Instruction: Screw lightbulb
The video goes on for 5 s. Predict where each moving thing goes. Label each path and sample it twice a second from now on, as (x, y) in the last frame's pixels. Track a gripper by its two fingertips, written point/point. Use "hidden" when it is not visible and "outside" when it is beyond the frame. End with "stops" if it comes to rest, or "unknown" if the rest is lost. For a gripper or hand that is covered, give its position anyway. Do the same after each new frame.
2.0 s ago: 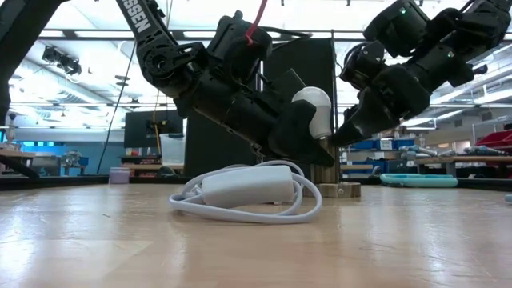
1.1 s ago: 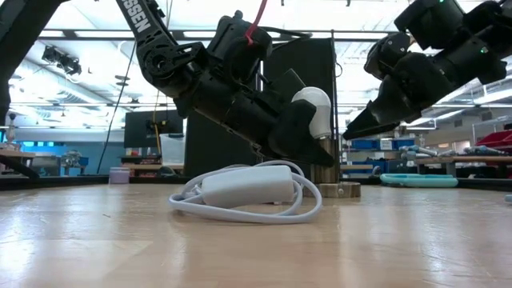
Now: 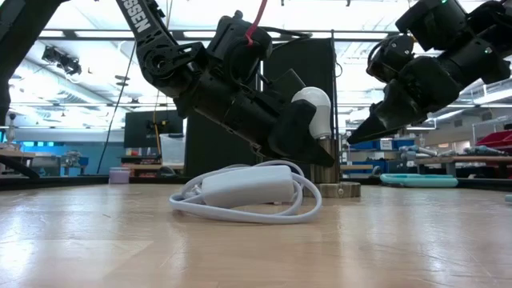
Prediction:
metal lamp base with socket: (326, 171) (326, 171) (326, 171) (326, 171) (326, 171) (326, 171) (326, 171) (323, 171) (318, 171) stops
robot's left gripper: (318, 161)/(329, 161) (318, 161)/(329, 161) (318, 161)/(329, 161) (318, 161)/(329, 161) (317, 161)/(329, 161) (317, 161)/(329, 161) (317, 161)/(329, 161) (314, 160)/(326, 161) (308, 160)/(322, 160) (305, 159)/(320, 159) (304, 158)/(319, 158)
robot's right gripper: (356, 134)/(350, 141) (357, 136)/(351, 143) (357, 136)/(351, 143) (363, 141)/(356, 147) (344, 121)/(340, 129) (318, 125)/(316, 134) (310, 126)/(308, 133) (315, 131)/(314, 137) (304, 134)/(307, 137) stops

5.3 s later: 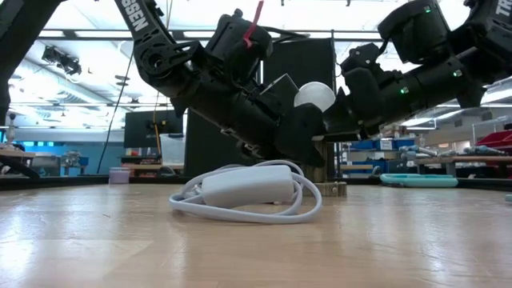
white lightbulb: (315, 110) (329, 112) (328, 110) (322, 106) (321, 106) (314, 111) (313, 112) (314, 112) (316, 111) (317, 111) (322, 108)
metal lamp base with socket: (314, 171) (314, 171) (317, 171) (321, 171) (321, 171) (321, 171) (321, 171) (321, 171) (321, 171) (322, 171) (329, 171)
robot's left gripper: (305, 159)/(320, 159) (307, 158)/(321, 158) (311, 157)/(325, 156) (315, 157)/(328, 156) (315, 156)/(328, 155) (316, 154)/(329, 153) (314, 156)/(328, 156) (314, 157)/(328, 156) (314, 157)/(328, 157) (314, 158)/(327, 158) (323, 161)/(334, 160)
robot's right gripper: (304, 133)/(310, 140) (319, 128)/(321, 133) (310, 124)/(310, 130) (307, 125)/(306, 130) (310, 125)/(308, 130) (307, 134)/(305, 137) (312, 142)/(309, 143) (322, 134)/(317, 136) (320, 133)/(317, 136) (331, 135)/(326, 138) (337, 134)/(325, 139)

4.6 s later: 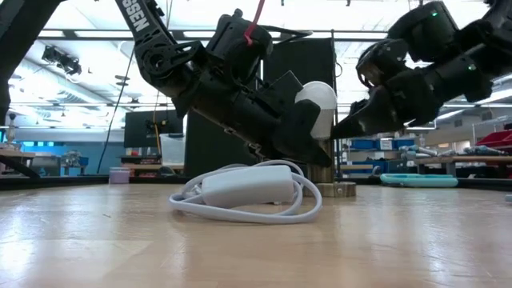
white lightbulb: (318, 110) (322, 108) (324, 108) (328, 106) (326, 106) (328, 103) (329, 101) (330, 101) (331, 101) (328, 104) (325, 107)
metal lamp base with socket: (322, 171) (329, 171) (330, 171) (330, 171) (330, 171) (337, 171) (340, 170) (340, 170) (340, 170) (336, 170) (330, 171)
robot's left gripper: (315, 159)/(328, 159) (323, 162)/(334, 160) (323, 162)/(334, 161) (322, 162)/(334, 160) (323, 161)/(335, 159) (333, 160)/(341, 158) (337, 159)/(342, 155) (337, 159)/(343, 154) (337, 159)/(343, 154) (331, 161)/(339, 158) (321, 161)/(333, 159)
robot's right gripper: (333, 133)/(325, 136) (338, 136)/(326, 140) (338, 119)/(324, 127) (334, 127)/(327, 133) (331, 120)/(322, 124) (345, 126)/(327, 132) (348, 113)/(325, 121) (339, 127)/(314, 135) (332, 117)/(312, 126) (326, 127)/(314, 133) (321, 134)/(314, 136)

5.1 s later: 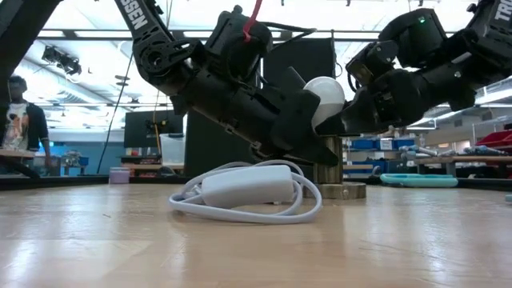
white lightbulb: (325, 108) (322, 110) (318, 110) (323, 110) (329, 107) (334, 104) (336, 103) (336, 103) (335, 103) (329, 108) (329, 109)
robot's left gripper: (319, 161)/(332, 159) (314, 157)/(328, 156) (312, 157)/(327, 156) (314, 158)/(328, 157) (325, 158)/(337, 157) (334, 160)/(341, 158) (334, 157)/(341, 155) (332, 157)/(340, 154) (330, 159)/(339, 157) stops
robot's right gripper: (320, 134)/(314, 136) (314, 135)/(313, 139) (311, 136)/(311, 138) (322, 133)/(315, 139) (345, 128)/(323, 134) (355, 108)/(323, 120) (367, 110)/(333, 123) (367, 113)/(335, 127) (373, 115)/(341, 132) (407, 101)/(364, 125) (356, 128)/(339, 135)

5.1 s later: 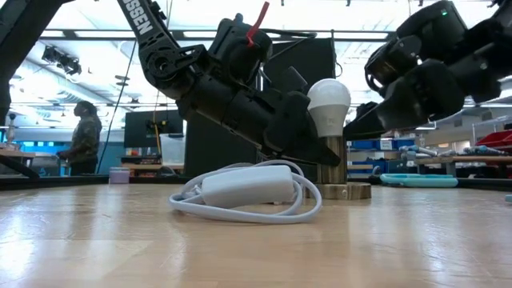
robot's right gripper: (351, 130)/(334, 138) (353, 125)/(333, 135) (375, 116)/(350, 130) (387, 121)/(363, 131) (353, 120)/(333, 131) (377, 110)/(350, 131) (412, 101)/(379, 127) (406, 140)/(381, 152) (400, 143)/(380, 155) (356, 131)/(348, 139) (341, 122)/(327, 133)

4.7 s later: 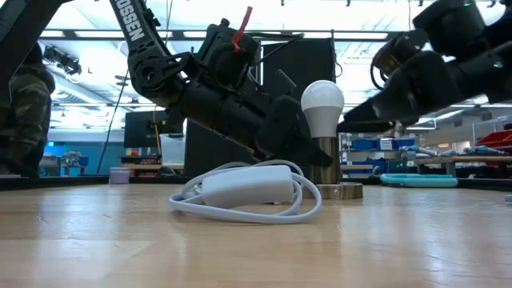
robot's right gripper: (344, 118)/(335, 128) (342, 119)/(327, 132) (383, 88)/(351, 118) (343, 126)/(335, 135) (348, 117)/(333, 133) (348, 130)/(342, 138) (340, 119)/(331, 131) (387, 101)/(356, 128) (344, 129)/(338, 136) (337, 118)/(329, 128) (374, 108)/(352, 129)

